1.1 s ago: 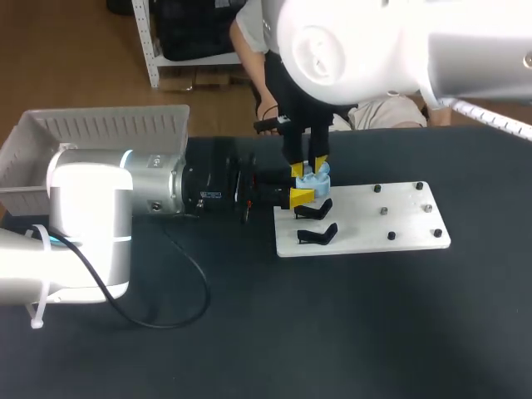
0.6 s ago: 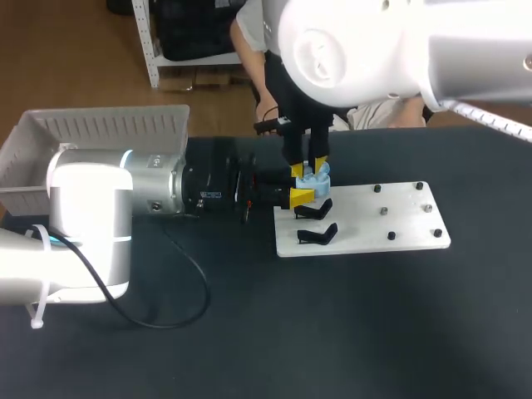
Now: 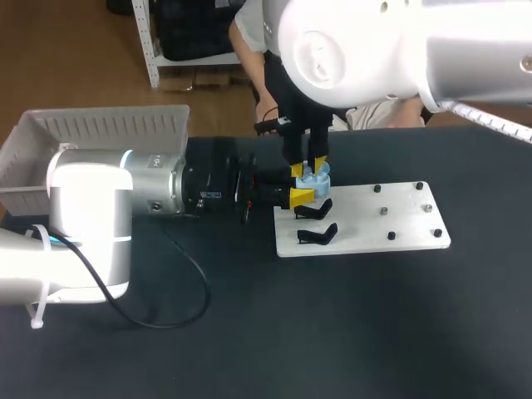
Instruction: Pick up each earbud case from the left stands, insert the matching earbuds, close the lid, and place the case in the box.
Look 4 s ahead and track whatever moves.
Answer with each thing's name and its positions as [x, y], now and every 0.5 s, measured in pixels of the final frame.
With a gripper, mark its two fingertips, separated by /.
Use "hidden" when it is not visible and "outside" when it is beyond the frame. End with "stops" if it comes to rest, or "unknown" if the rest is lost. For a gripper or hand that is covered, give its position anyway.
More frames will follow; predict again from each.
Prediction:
light blue earbud case: [313, 180] [313, 180] [313, 180] [313, 180] [313, 180] [313, 180] [313, 182] [290, 171] [260, 157]
robot's left gripper: [313, 181]/[313, 191] [313, 181]/[313, 191] [314, 181]/[313, 191] [313, 181]/[313, 191] [313, 181]/[313, 191] [313, 181]/[313, 191] [313, 181]/[313, 192] [313, 181]/[313, 192] [261, 155]/[261, 165]
robot's right gripper: [304, 174]/[313, 171] [303, 175]/[312, 172] [304, 178]/[313, 176] [291, 171]/[320, 162] [308, 144]/[364, 144] [320, 160]/[374, 164] [321, 171]/[376, 174] [323, 152]/[379, 155] [362, 137]/[419, 149]

